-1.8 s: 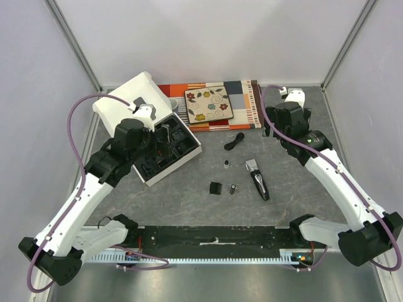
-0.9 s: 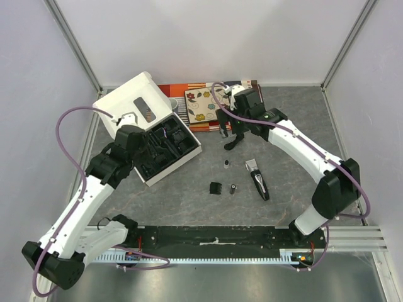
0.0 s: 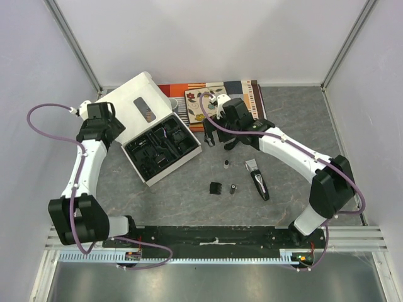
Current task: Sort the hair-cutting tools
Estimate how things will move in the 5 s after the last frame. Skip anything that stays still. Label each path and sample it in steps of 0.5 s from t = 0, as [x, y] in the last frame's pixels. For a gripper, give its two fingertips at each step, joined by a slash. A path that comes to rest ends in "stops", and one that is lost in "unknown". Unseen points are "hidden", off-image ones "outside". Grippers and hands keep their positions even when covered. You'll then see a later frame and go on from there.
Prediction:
white box with black tray: [149, 129] [149, 129] [149, 129] [149, 129] [147, 130] [148, 130] [151, 135] [157, 141] [161, 145] stops
robot's left gripper: [106, 141]/[119, 129] [103, 128]/[114, 117] [101, 126]/[111, 118] [103, 129]/[111, 123] [107, 127]/[107, 127] [100, 121]/[100, 121] [114, 129]/[114, 129] [114, 135]/[114, 135] [116, 138]/[126, 134] [116, 136]/[128, 131] [129, 149]/[142, 144]
robot's right gripper: [204, 139]/[222, 132] [198, 149]/[215, 140] [196, 149]/[212, 140] [194, 150]/[210, 140] [194, 151]/[210, 142] [194, 151]/[210, 143] [197, 156]/[213, 148] [199, 158]/[216, 150] [204, 158]/[222, 151] [235, 156]/[256, 152] [245, 169]/[265, 166]

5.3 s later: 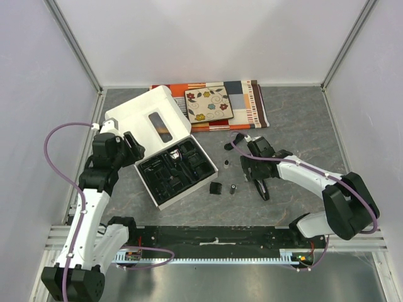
black and silver hair clipper: [258, 179] [239, 173] [218, 166] [197, 160] [191, 163] [187, 164] [184, 164] stops
robot's left gripper: [131, 153]/[144, 148] [134, 156]/[147, 152] [135, 157]/[147, 153] [135, 158]/[149, 153] stops
robot's right gripper: [246, 179]/[265, 176] [253, 182]/[262, 181] [233, 151]/[243, 148] [188, 159]/[197, 154] [182, 165]/[190, 160] [180, 165]/[188, 160] [176, 165]/[187, 159] [177, 159]/[189, 153] [185, 160]/[185, 160] [186, 169]/[186, 169] [184, 165]/[193, 160]

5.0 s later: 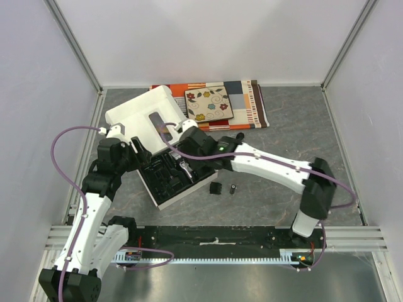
small black cylinder: [233, 189] [233, 189] hidden hidden hidden hidden hidden [242, 215] [240, 218] [237, 216] [236, 217]
robot's right gripper: [186, 164]/[196, 159] [224, 183]/[236, 179] [228, 188]/[240, 185] [227, 188]/[238, 185] [231, 188]/[236, 187] [232, 187]/[235, 186] [241, 196]/[243, 195] [241, 211]/[243, 211] [237, 212]/[239, 211] [233, 210]/[235, 209] [231, 210]/[233, 209]

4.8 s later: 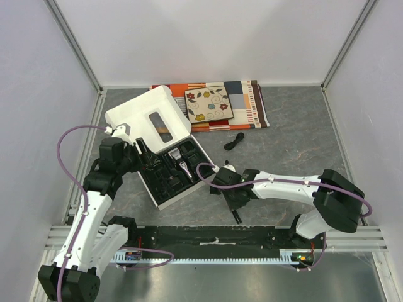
small black cylinder: [237, 216] [234, 217] [231, 218] [213, 203] hidden hidden hidden hidden [153, 165] stops
robot's right gripper: [232, 210]/[234, 209] [229, 211]/[232, 210] [228, 212]/[231, 211] [207, 195]/[210, 194] [184, 169]/[186, 167] [174, 153]/[176, 152] [165, 153]/[167, 152] [162, 157]/[168, 153] [160, 158]/[169, 152] [165, 152]/[165, 152] [168, 160]/[168, 160]

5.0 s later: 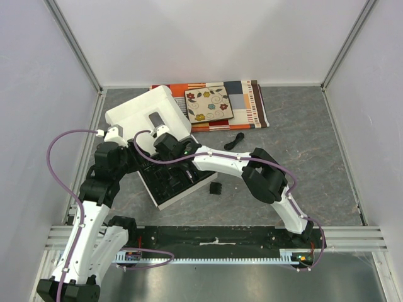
robot's right gripper: [168, 160]/[168, 160] [169, 161]/[171, 159] [189, 170]/[201, 163] [207, 188]/[222, 176] [210, 192]/[225, 181] [209, 189]/[227, 186] [209, 188]/[226, 187] [213, 186]/[222, 186] [216, 185]/[223, 185] [221, 185]/[223, 185] [216, 188]/[235, 181]

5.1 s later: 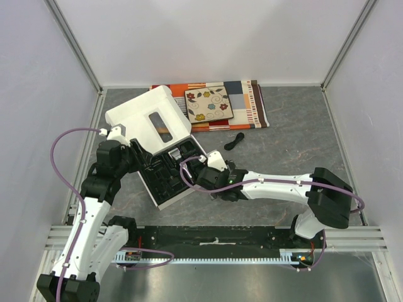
small clear oil bottle: [226, 164] hidden hidden [226, 164] [226, 164] hidden hidden hidden [183, 179] [182, 185] [180, 185]
robot's left gripper: [141, 158]/[152, 155] [142, 158]/[153, 155] [141, 159]/[152, 156] [141, 159]/[152, 156] [141, 159]/[152, 156] [141, 159]/[152, 155] [147, 159]/[158, 156] [171, 167]/[176, 173] [179, 179]/[180, 188] stops
robot's right gripper: [215, 189]/[234, 181] [219, 189]/[235, 177] [216, 157]/[234, 149] [220, 159]/[232, 155] [224, 161]/[230, 160] [227, 160]/[230, 159] [198, 152]/[202, 150] [184, 164]/[187, 162] [179, 174]/[181, 172] [177, 180]/[179, 178] [174, 182]/[176, 179]

